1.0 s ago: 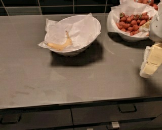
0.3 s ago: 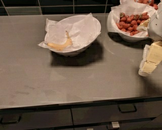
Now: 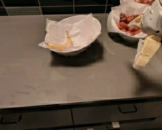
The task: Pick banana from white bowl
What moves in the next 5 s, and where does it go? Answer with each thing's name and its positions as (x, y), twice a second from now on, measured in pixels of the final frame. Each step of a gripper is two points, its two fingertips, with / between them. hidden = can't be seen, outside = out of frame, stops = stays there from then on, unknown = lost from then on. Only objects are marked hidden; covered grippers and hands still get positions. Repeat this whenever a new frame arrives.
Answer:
robot gripper: (129, 25)/(136, 67) (111, 15)/(122, 52) (105, 9)/(117, 45) (98, 9)/(109, 43) (91, 9)/(102, 41) (84, 8)/(95, 39) (77, 7)/(88, 37) (75, 10)/(85, 38) (71, 9)/(81, 36) (70, 13)/(77, 35) (67, 18)/(75, 38)

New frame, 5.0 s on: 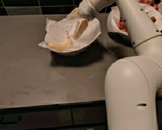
yellow banana: (62, 44) (62, 44) (62, 44) (62, 44) (62, 44) (62, 44) (62, 44) (61, 44) (61, 44) (67, 38) (72, 32)
robot gripper: (67, 18)/(75, 38) (65, 22)/(72, 41) (63, 26)/(70, 43) (60, 30)/(68, 45) (58, 34)/(65, 47) (57, 37)/(63, 49) (56, 40)/(61, 49) (55, 43)/(59, 49) (55, 44)/(58, 50) (62, 35)/(65, 42) (68, 28)/(70, 36)

